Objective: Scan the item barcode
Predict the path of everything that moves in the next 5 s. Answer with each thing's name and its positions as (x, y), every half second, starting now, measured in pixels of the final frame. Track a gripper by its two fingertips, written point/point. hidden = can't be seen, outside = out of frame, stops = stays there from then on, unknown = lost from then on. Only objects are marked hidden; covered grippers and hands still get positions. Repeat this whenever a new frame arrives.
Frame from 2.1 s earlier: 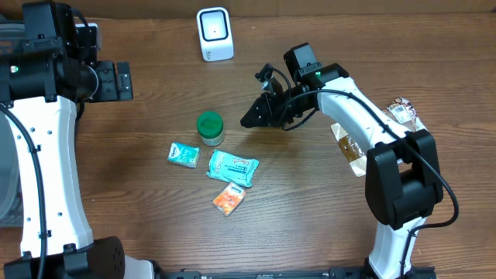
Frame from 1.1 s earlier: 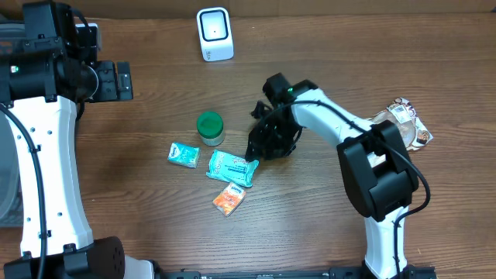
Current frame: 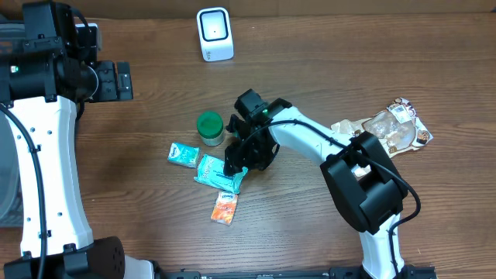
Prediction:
large teal wipes packet: (221, 174) (224, 169) (252, 151) (297, 103) (282, 120) (272, 127) (273, 129) (273, 123) (281, 114) stops
robot's right gripper: (228, 174)/(244, 169) (236, 171)/(236, 171) (270, 151)/(271, 151) (311, 117)/(311, 117) (286, 130)/(290, 129) (258, 148)/(274, 140) (257, 128)/(257, 128) (277, 144)/(277, 144) (294, 129)/(294, 129) (296, 111)/(300, 111) (302, 97)/(314, 101)

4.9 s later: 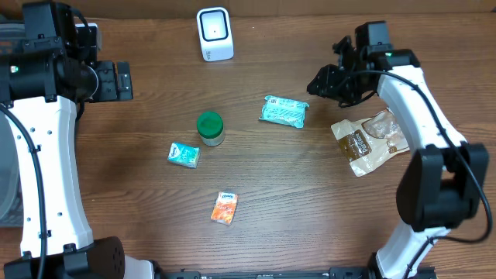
large teal wipes packet: (284, 112) (284, 112) (278, 110) (276, 106) (279, 91) (282, 85) hidden hidden (224, 6) (224, 9) (245, 27)
robot's right gripper: (308, 91)/(321, 94) (295, 109)/(307, 113) (286, 115)/(289, 116) (284, 117)/(284, 117) (296, 89)/(296, 89) (290, 88)/(290, 88) outside outside (231, 9)/(231, 9) (229, 8)/(229, 8) (232, 14)/(232, 14)

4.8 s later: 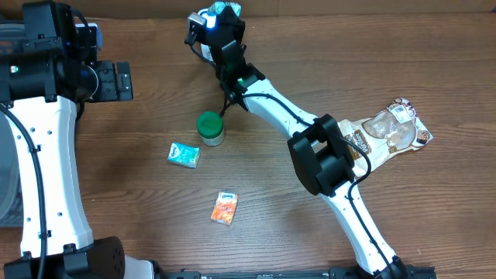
large teal wipes packet: (222, 13) (280, 47) (339, 82) (387, 113) (389, 129) stops
small orange tissue pack: (224, 208) (224, 208) (224, 208) (224, 208) (224, 208) (224, 208) (224, 208) (224, 208) (224, 208) (233, 200) (245, 179)
robot's right gripper: (228, 13)/(228, 13) (263, 14)/(263, 14) (374, 77)/(374, 77) (397, 120)/(397, 120) (386, 125)/(416, 145) (351, 102)/(382, 119) (271, 126)/(298, 127) (230, 173)/(230, 173) (219, 209)/(219, 209) (226, 217)/(226, 217) (244, 178)/(244, 178)

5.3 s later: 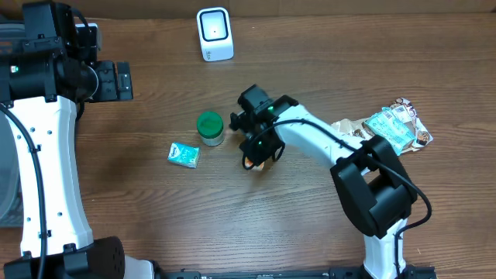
small orange tissue pack: (255, 155) (273, 131) hidden hidden (277, 130) (276, 129) (275, 128) (273, 125) (272, 120) stops
robot's right gripper: (253, 156)/(254, 156) (250, 127)/(253, 126) (252, 148)/(256, 147) (264, 144)/(268, 144) (287, 119)/(297, 121) (279, 138)/(288, 140) (281, 139)/(288, 140) (281, 130)/(289, 131) (281, 124)/(288, 123) (278, 117)/(286, 115) (279, 119)/(286, 117)

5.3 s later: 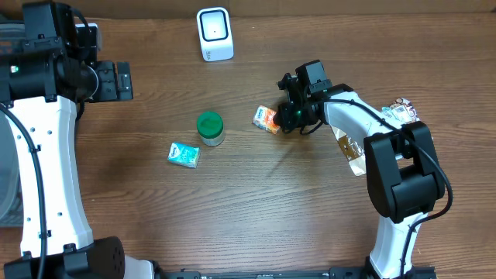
small orange tissue pack: (267, 119) (264, 105) (262, 89) (262, 86) (259, 83) (251, 68) (246, 59) hidden (203, 8) (208, 14) (207, 15)
robot's right gripper: (276, 121)/(279, 120) (270, 121)/(270, 121) (272, 97)/(272, 97) (272, 98)/(272, 98) (267, 99)/(267, 99) (263, 108)/(264, 108) (248, 14)/(248, 14) (222, 2)/(223, 2) (222, 17)/(222, 17) (223, 19)/(223, 19) (223, 29)/(224, 29)

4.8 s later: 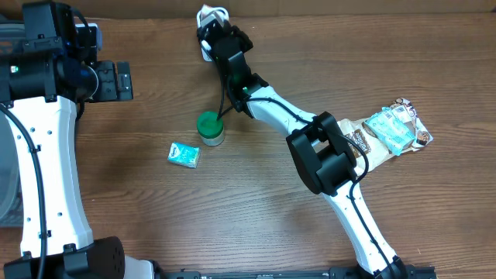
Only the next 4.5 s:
small orange tissue pack: (209, 14) (203, 9) (287, 60) (330, 87) (346, 100) (357, 107) (359, 106) stops
robot's right gripper: (225, 26)/(225, 26) (226, 15)/(226, 15) (317, 66)/(317, 66) (356, 121)/(356, 121) (363, 112)/(364, 112) (355, 105)/(378, 116) (320, 95)/(355, 101) (233, 100)/(265, 88) (193, 119)/(224, 103) (196, 123)/(224, 109)

